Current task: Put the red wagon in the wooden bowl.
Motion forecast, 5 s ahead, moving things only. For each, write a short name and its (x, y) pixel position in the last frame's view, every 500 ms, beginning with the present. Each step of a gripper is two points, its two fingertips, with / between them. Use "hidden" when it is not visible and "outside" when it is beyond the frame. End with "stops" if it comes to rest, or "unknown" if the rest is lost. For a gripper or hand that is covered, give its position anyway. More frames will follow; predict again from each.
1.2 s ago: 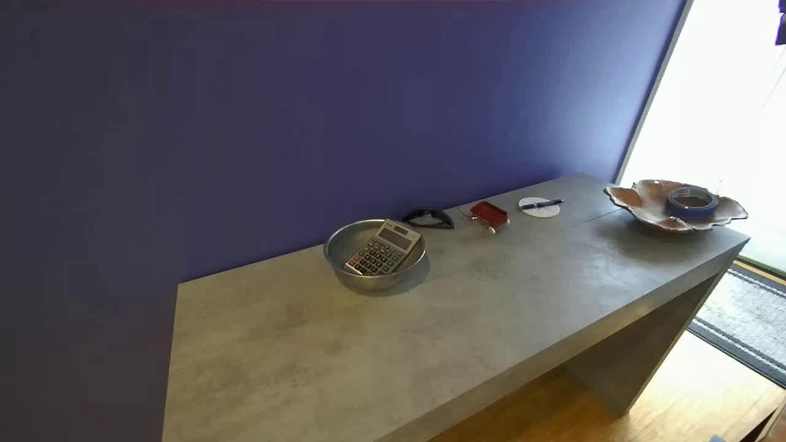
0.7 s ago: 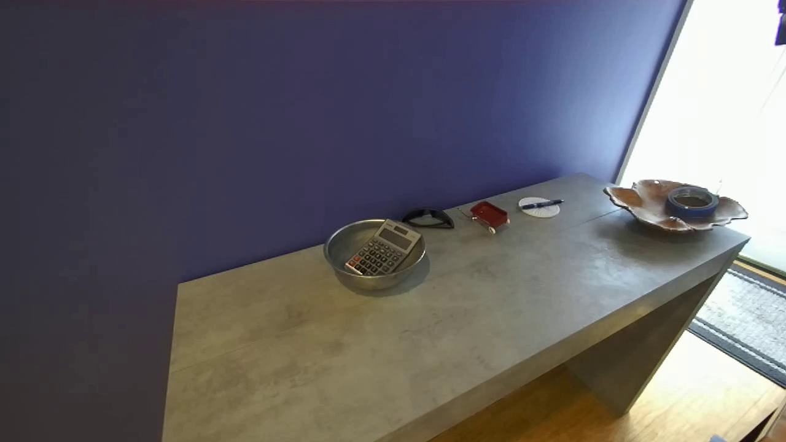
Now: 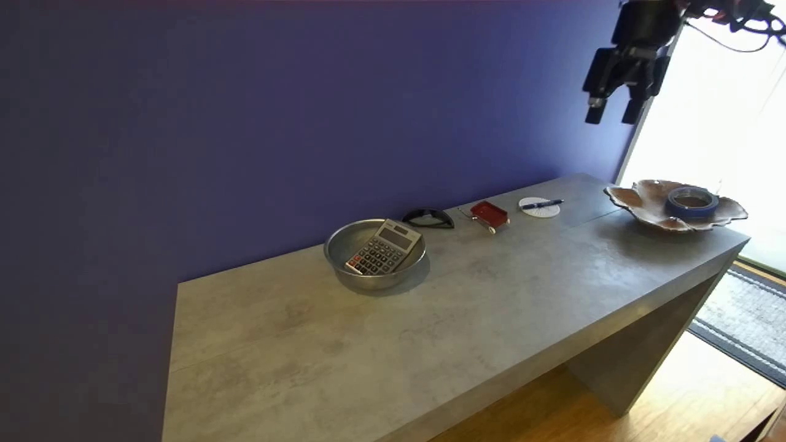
small red toy wagon: (489, 216) (489, 216) (489, 216) (489, 216) (489, 216) (490, 216) (494, 209) (501, 196) (531, 180) (561, 173) (617, 169)
gripper: (627, 123)/(593, 123) (608, 129)/(576, 130) (556, 174)/(529, 180) (525, 191)/(497, 196) (522, 194)/(497, 199) (513, 209)/(501, 213) (507, 218)/(504, 219) (506, 204)/(505, 205) (558, 179)/(556, 179) (565, 179)/(563, 179) (634, 173)/(632, 173)

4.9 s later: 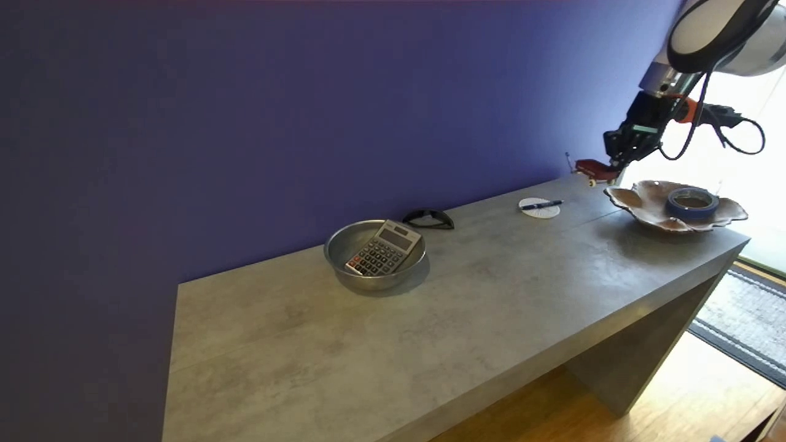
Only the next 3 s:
small red toy wagon: (594, 171) (654, 167) (663, 176) (669, 188) (671, 187) (670, 192) (665, 201)
gripper: (612, 175)/(610, 175) (680, 172)/(678, 171) (685, 177)/(683, 176) (682, 192)/(680, 191) (680, 187)/(678, 186) (680, 195)/(678, 194) (676, 208)/(671, 207)

